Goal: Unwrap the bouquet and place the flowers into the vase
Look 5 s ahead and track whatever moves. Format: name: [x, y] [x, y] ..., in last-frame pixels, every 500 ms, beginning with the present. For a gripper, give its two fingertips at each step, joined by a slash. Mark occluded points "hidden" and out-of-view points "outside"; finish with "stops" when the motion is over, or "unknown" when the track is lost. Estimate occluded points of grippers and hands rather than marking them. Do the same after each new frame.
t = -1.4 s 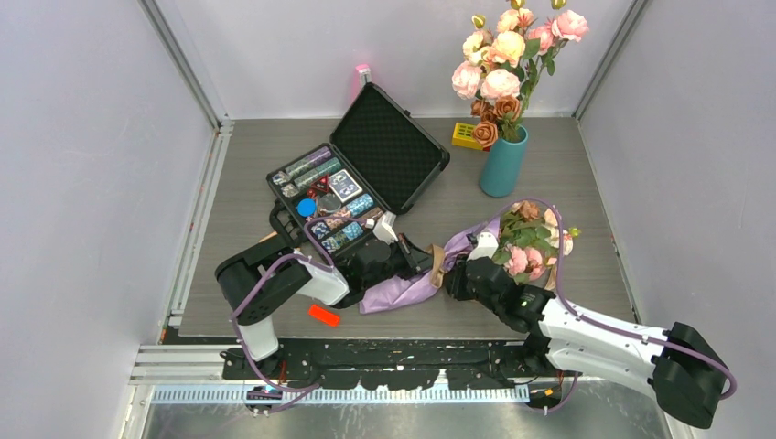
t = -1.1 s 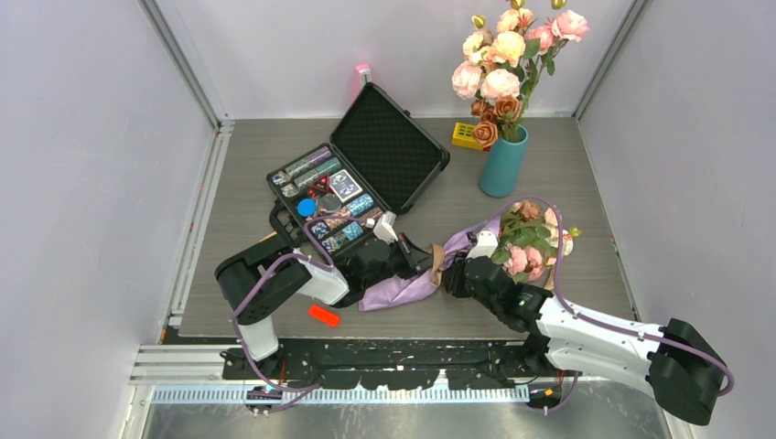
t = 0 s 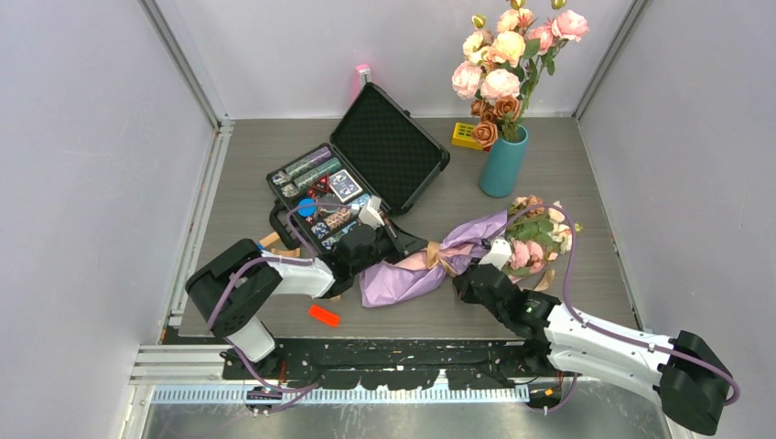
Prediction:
pink and orange flower bunch: [533, 238] [531, 235] [528, 233] [525, 230] [523, 230] [521, 230] stops
purple and pink wrapping paper: [430, 266] [427, 266] [424, 266] [421, 266] [419, 265] [413, 263] stops
robot's left gripper: [425, 240]/[425, 240] [418, 240]/[419, 240] [416, 243]/[416, 242] [416, 244]/[416, 244] [412, 242]/[412, 242] stops
robot's right gripper: [457, 279]/[457, 279] [455, 284]/[457, 284] [436, 271]/[443, 270] [432, 267]/[443, 265] [436, 266]/[436, 266] [443, 276]/[443, 276] [429, 263]/[435, 263] [419, 258]/[427, 258] [411, 257]/[418, 256] [405, 258]/[410, 257] [395, 268]/[397, 268]

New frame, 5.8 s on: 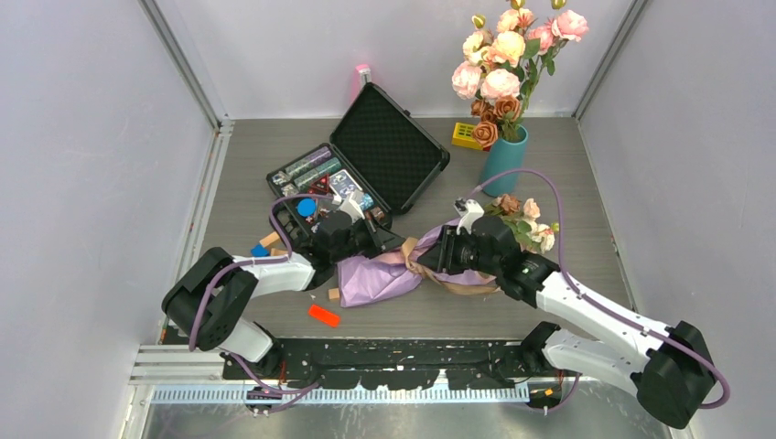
tan ribbon: [439, 270] [439, 270] [439, 270] [438, 270] [433, 266] [424, 262] [422, 266] [431, 269] [440, 272] stops
robot's left gripper: [403, 239]/[404, 239] [404, 240]/[404, 240] [404, 240]/[404, 240] [404, 240]/[405, 240] [395, 235]/[395, 235] [381, 231]/[381, 231] [366, 228]/[375, 225] [389, 261]/[403, 260] [416, 273]/[431, 273] [421, 259]/[437, 261] [422, 262]/[435, 264]
robot's right gripper: [419, 260]/[426, 259] [417, 269]/[424, 268] [411, 265]/[420, 264] [406, 264]/[412, 262] [430, 260]/[430, 260] [452, 274]/[452, 274] [445, 278]/[456, 278] [431, 267]/[442, 267] [434, 268]/[443, 268] stops

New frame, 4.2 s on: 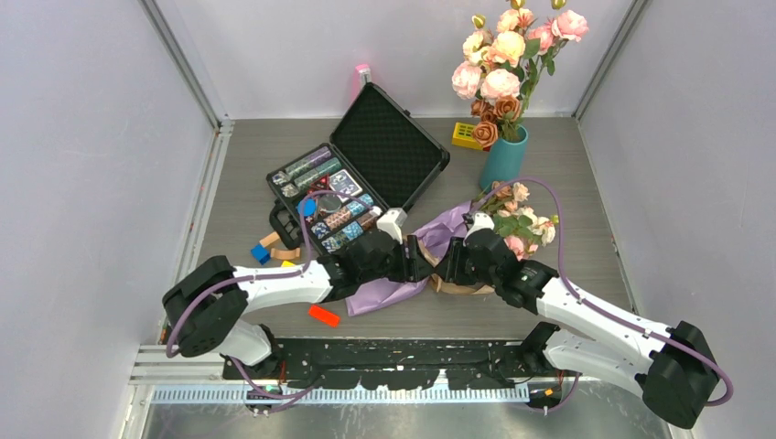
tan ribbon: [444, 274] [443, 275] [443, 275] [440, 273] [426, 260] [416, 254] [414, 259] stops
robot's left gripper: [417, 266]/[433, 268] [424, 260]/[437, 262] [425, 261]/[436, 263] [426, 260]/[427, 260] [388, 241]/[388, 241] [368, 224]/[368, 224] [363, 229]/[364, 229] [362, 232]/[362, 232] [361, 232]/[361, 232] [357, 231]/[358, 231] [348, 226]/[349, 226]
robot's right gripper: [436, 269]/[445, 269] [438, 268]/[446, 269] [438, 269]/[445, 269] [444, 267]/[444, 267] [467, 267]/[467, 267] [480, 273]/[484, 274] [441, 247]/[460, 244] [402, 241]/[415, 237] [396, 243]/[410, 237] [402, 242]/[402, 242] [418, 237]/[418, 237]

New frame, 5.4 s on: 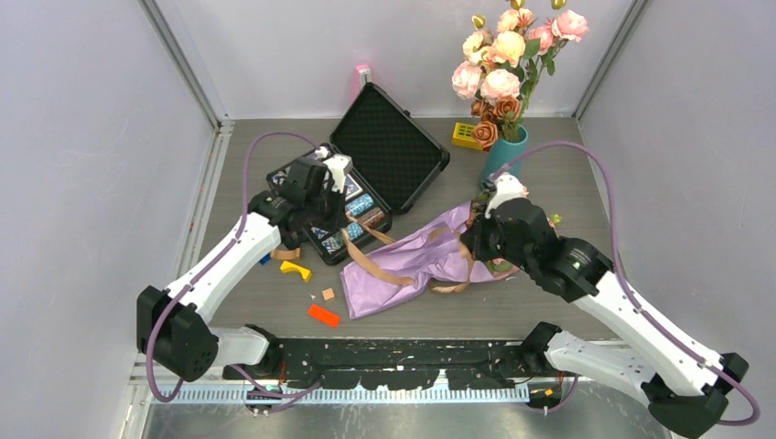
tan ribbon: [410, 258] [398, 249] [416, 257] [443, 269] [444, 267] stops
robot's left gripper: [346, 222]/[346, 222] [343, 183]/[343, 183] [352, 185]/[353, 186] [362, 176]/[371, 190] [346, 182]/[377, 208] [328, 229]/[360, 244] [334, 286]/[363, 287] [342, 280]/[368, 278] [354, 273]/[366, 272] [366, 267]/[367, 267] [379, 254]/[380, 254]
robot's right gripper: [463, 237]/[463, 237] [511, 253]/[511, 253] [540, 261]/[540, 261] [548, 265]/[553, 271] [544, 257]/[563, 276] [488, 249]/[520, 256] [464, 256]/[498, 262] [473, 269]/[504, 280] [475, 274]/[481, 277] [476, 267]/[476, 267] [483, 255]/[483, 255]

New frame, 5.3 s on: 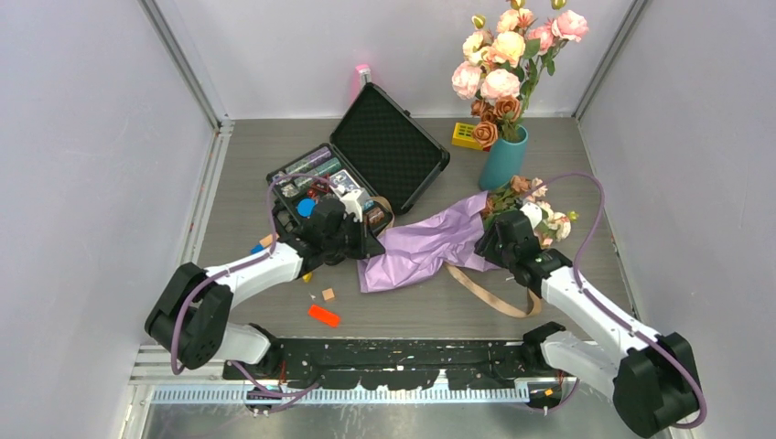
purple and pink wrapping paper: [430, 245] [433, 246] [436, 248] [438, 248] [439, 249] [439, 250] [443, 253] [438, 264] [435, 270] stops
tan ribbon: [455, 266] [455, 266] [455, 266] [456, 267] [456, 267] [456, 267] [456, 269] [459, 275] [461, 279] stops
robot's left gripper: [384, 249]/[384, 249] [385, 251]/[386, 251] [391, 266]/[391, 266] [401, 281]/[401, 281] [396, 290]/[397, 290] [394, 291]/[395, 292] [388, 286]/[402, 305] [398, 280]/[413, 296] [393, 255]/[417, 268] [399, 240]/[419, 253] [410, 253]/[422, 261]
robot's right gripper: [478, 244]/[491, 250] [482, 236]/[507, 246] [482, 235]/[508, 243] [465, 228]/[488, 231] [448, 232]/[471, 236] [442, 240]/[449, 242] [460, 254]/[460, 254] [475, 277]/[475, 277] [475, 280]/[475, 280] stops

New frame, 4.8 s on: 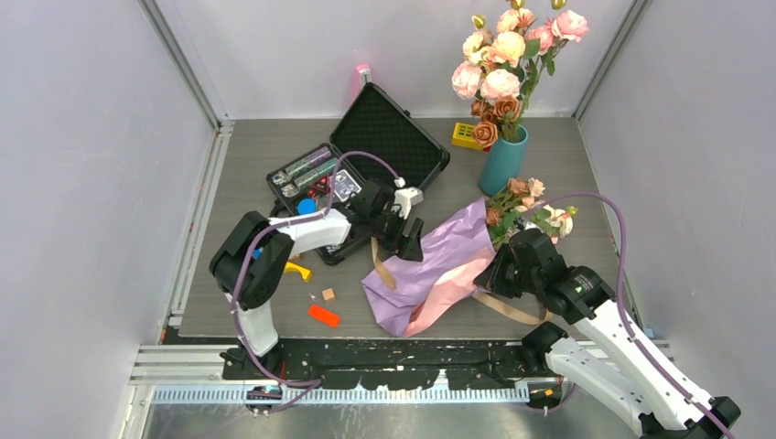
purple and pink wrapping paper: [434, 270] [436, 273] [434, 261] [434, 247] [437, 251] [434, 250] [435, 241] [436, 242] [436, 244] [432, 250] [428, 258]
robot's left gripper: [405, 246]/[422, 258] [417, 260]/[420, 262] [413, 250]/[414, 250] [407, 222]/[408, 223] stops
robot's right gripper: [476, 282]/[476, 282] [476, 283]/[476, 283] [476, 282]/[476, 282] [483, 285]/[483, 285] [487, 311]/[489, 312] [483, 289]/[499, 295] [472, 241]/[491, 245] [484, 215]/[506, 225] [464, 235]/[480, 245] [461, 262]/[475, 270] [469, 258]/[487, 269]

